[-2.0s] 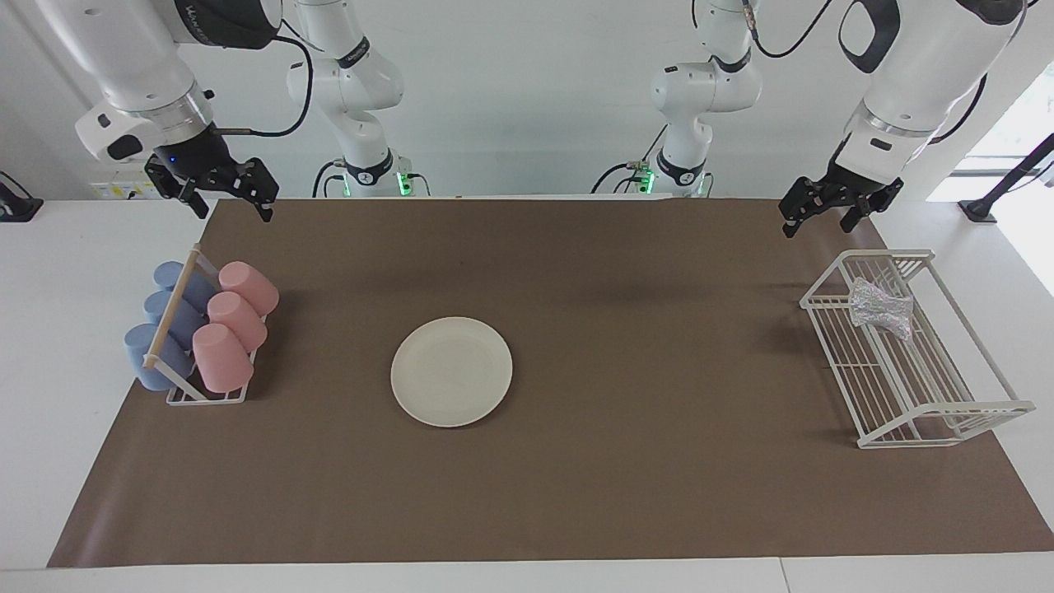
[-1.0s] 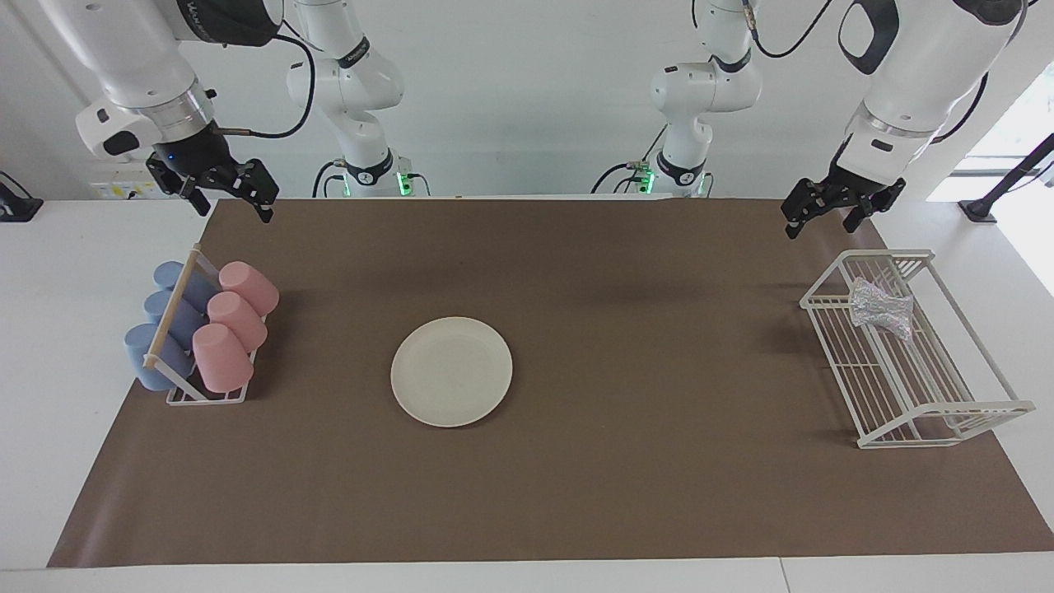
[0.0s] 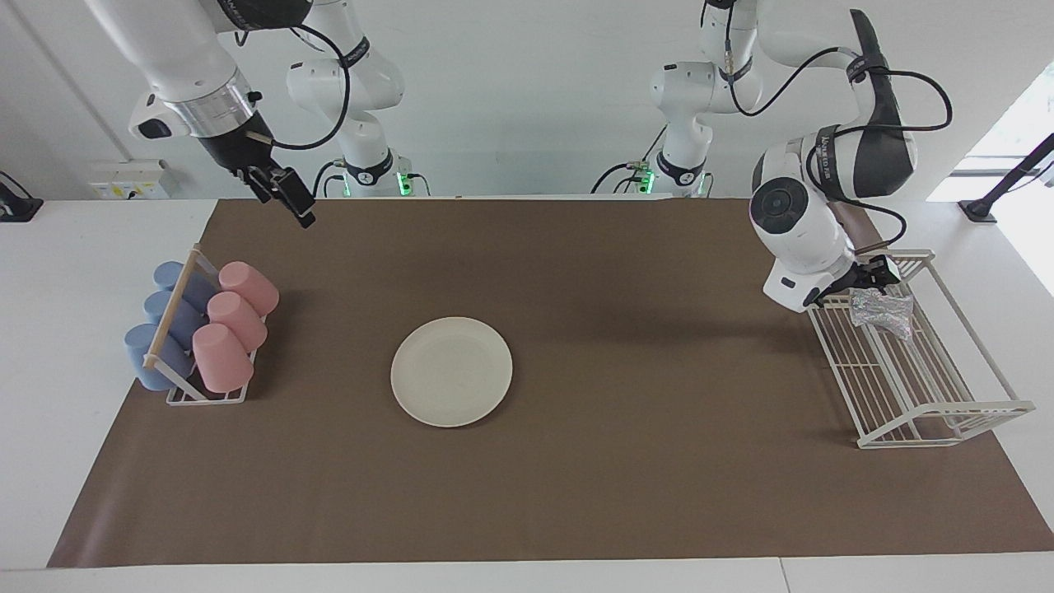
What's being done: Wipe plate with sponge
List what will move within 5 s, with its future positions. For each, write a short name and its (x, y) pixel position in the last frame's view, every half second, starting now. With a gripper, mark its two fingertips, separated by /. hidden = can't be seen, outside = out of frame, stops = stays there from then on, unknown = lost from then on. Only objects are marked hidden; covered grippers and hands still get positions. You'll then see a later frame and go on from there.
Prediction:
silver mesh sponge: (881, 308) (882, 308) (893, 311) (864, 302) (822, 288) (732, 255) (690, 246) (615, 231) (576, 227) (567, 229) (567, 229)
robot's left gripper: (826, 302)/(884, 289) (837, 307)/(886, 294) (868, 301)/(870, 301) (866, 296)/(868, 295) (788, 260)/(789, 259) (745, 233)/(746, 233) (679, 217)/(679, 217) (619, 208)/(619, 209) (596, 212)/(596, 213) stops
robot's right gripper: (273, 199)/(311, 223) (349, 155)/(361, 195) (389, 153)/(388, 194) (443, 191)/(437, 228) (435, 208)/(427, 245) (458, 248)/(452, 285) (480, 239)/(477, 277) (502, 223)/(502, 264) (553, 218)/(558, 258) (555, 210)/(562, 249) (563, 219)/(568, 247)

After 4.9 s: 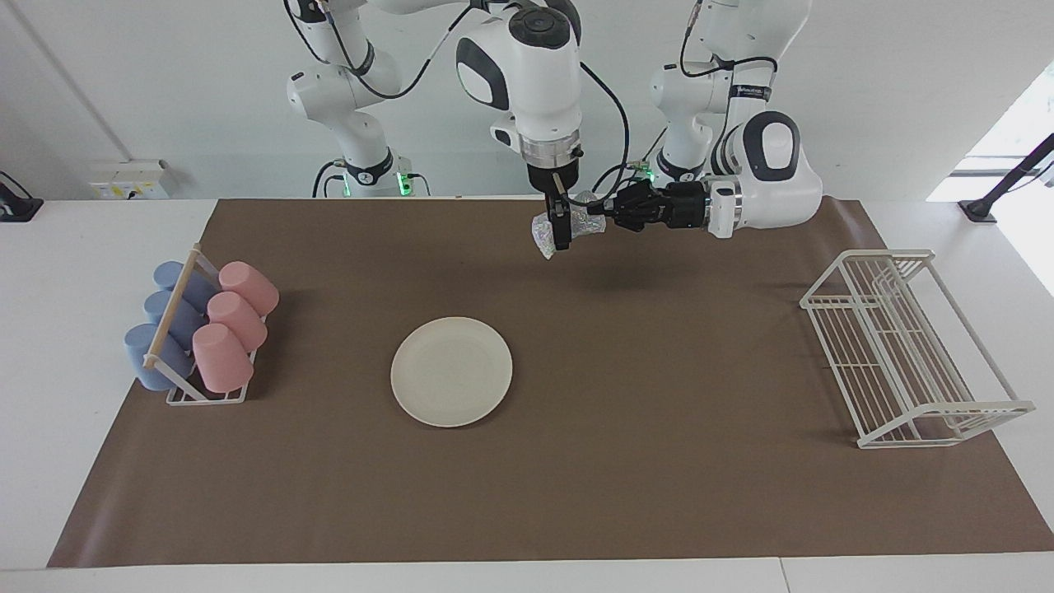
silver mesh sponge: (567, 229) (568, 231) (562, 235) (523, 291) (488, 332) (466, 348) (449, 359) (461, 358) (464, 360) (440, 370) (443, 370)
robot's left gripper: (592, 209)/(592, 210) (593, 210)/(593, 211) (593, 204)/(591, 215) (600, 195)/(597, 222) (599, 203)/(603, 229) (621, 238)/(640, 259) (660, 271)/(690, 287) (700, 281)/(738, 294) (705, 283)/(743, 294) stops
robot's right gripper: (556, 213)/(562, 249) (569, 231)/(570, 240) (561, 242)/(562, 247) (510, 309)/(511, 313) (488, 335)/(489, 339) (455, 358)/(457, 362) (436, 365)/(437, 369) (470, 361)/(471, 365) (473, 361)/(474, 365) (439, 374)/(441, 378) (452, 370)/(453, 373)

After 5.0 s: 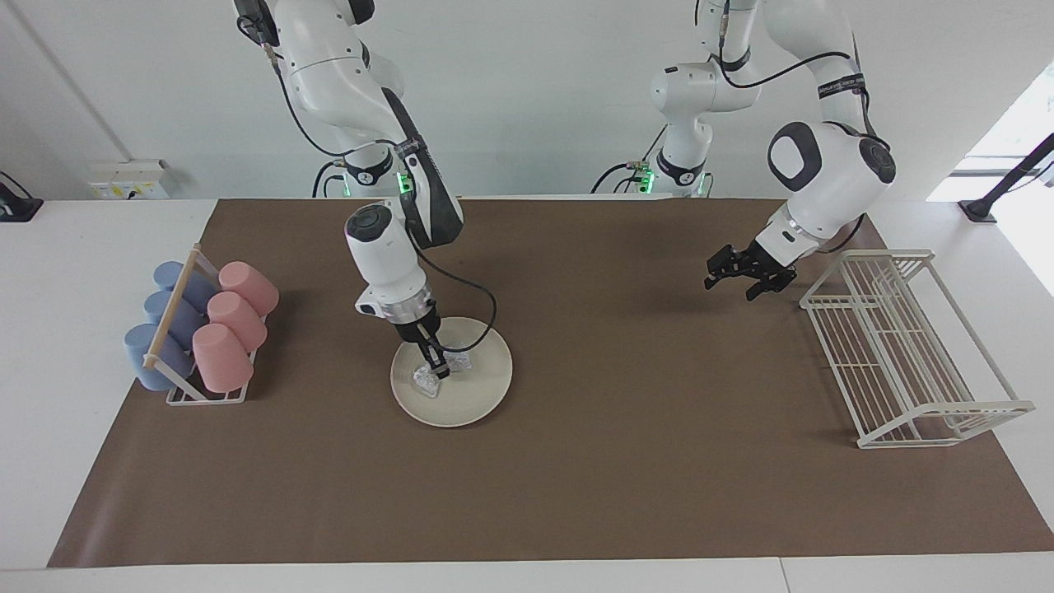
silver mesh sponge: (441, 371) (478, 355) (484, 336) (489, 299) (548, 239) (551, 236) (550, 236) (549, 237) (548, 237) (554, 242) (561, 247)
robot's left gripper: (709, 287)/(747, 297) (695, 289)/(733, 295) (688, 291)/(726, 297) (668, 291)/(695, 297) (642, 262)/(657, 275) (624, 230)/(635, 256) (586, 210)/(595, 240) (565, 218)/(571, 232) (567, 223)/(567, 225) (571, 226)/(571, 227) (585, 232)/(586, 234)
robot's right gripper: (450, 370)/(452, 374) (483, 356)/(485, 360) (484, 343)/(486, 347) (513, 280)/(514, 285) (551, 243)/(552, 248) (549, 242)/(550, 247) (548, 243)/(550, 247) (548, 243)/(549, 248) (548, 244)/(549, 248) (451, 233)/(468, 261) (273, 218)/(320, 240)

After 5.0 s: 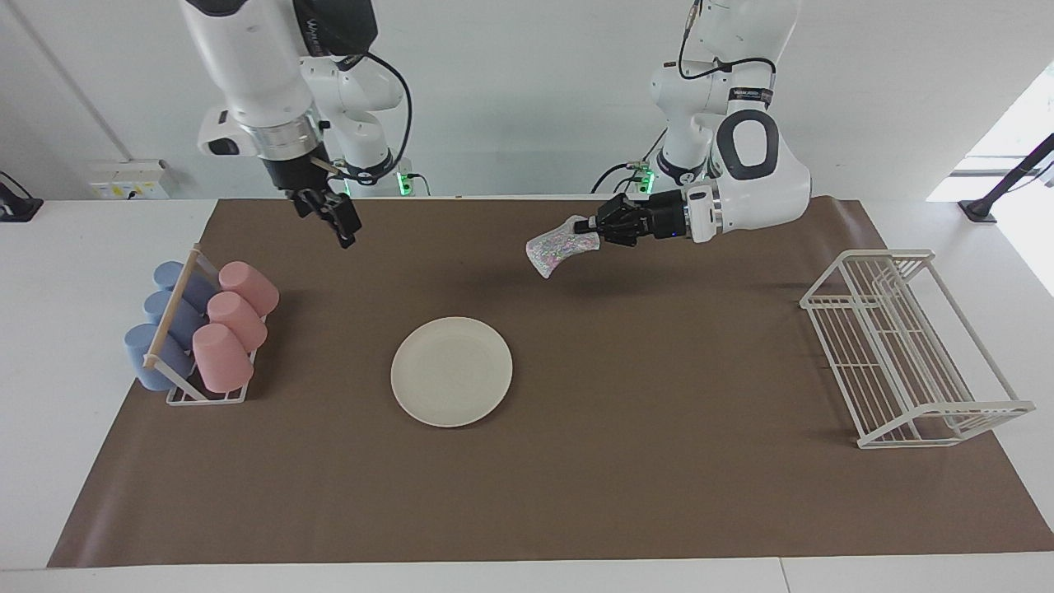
silver mesh sponge: (562, 247) (604, 263) (654, 277) (714, 285) (796, 276) (860, 265) (880, 278) (889, 291) (884, 306) (881, 317) (883, 315)
robot's left gripper: (588, 234)/(589, 235) (617, 244)/(618, 245) (659, 258)/(661, 258) (722, 261)/(724, 261) (790, 251)/(792, 250) (860, 243)/(863, 241) (887, 267)/(890, 265) (871, 285)/(873, 284) (859, 299)/(862, 298) (859, 303)/(868, 297) (840, 314)/(880, 287)
robot's right gripper: (264, 219)/(313, 239) (232, 227)/(290, 232) (221, 241)/(279, 244) (202, 234)/(261, 235) (219, 231)/(278, 230) (224, 229)/(284, 227) (230, 229)/(290, 228) (235, 228)/(294, 228) (219, 227)/(277, 229) (219, 225)/(278, 226) (226, 224)/(285, 224)

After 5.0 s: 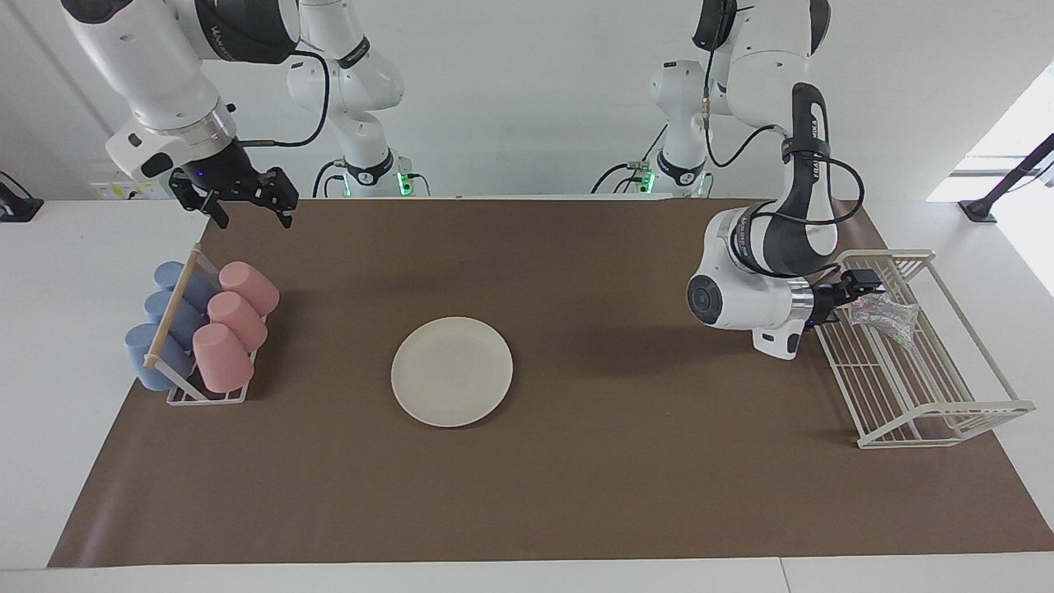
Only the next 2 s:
robot's left gripper: (839, 315)/(880, 287) (847, 311)/(895, 282) (863, 252)/(922, 224) (826, 211)/(877, 201) (808, 220)/(859, 212)

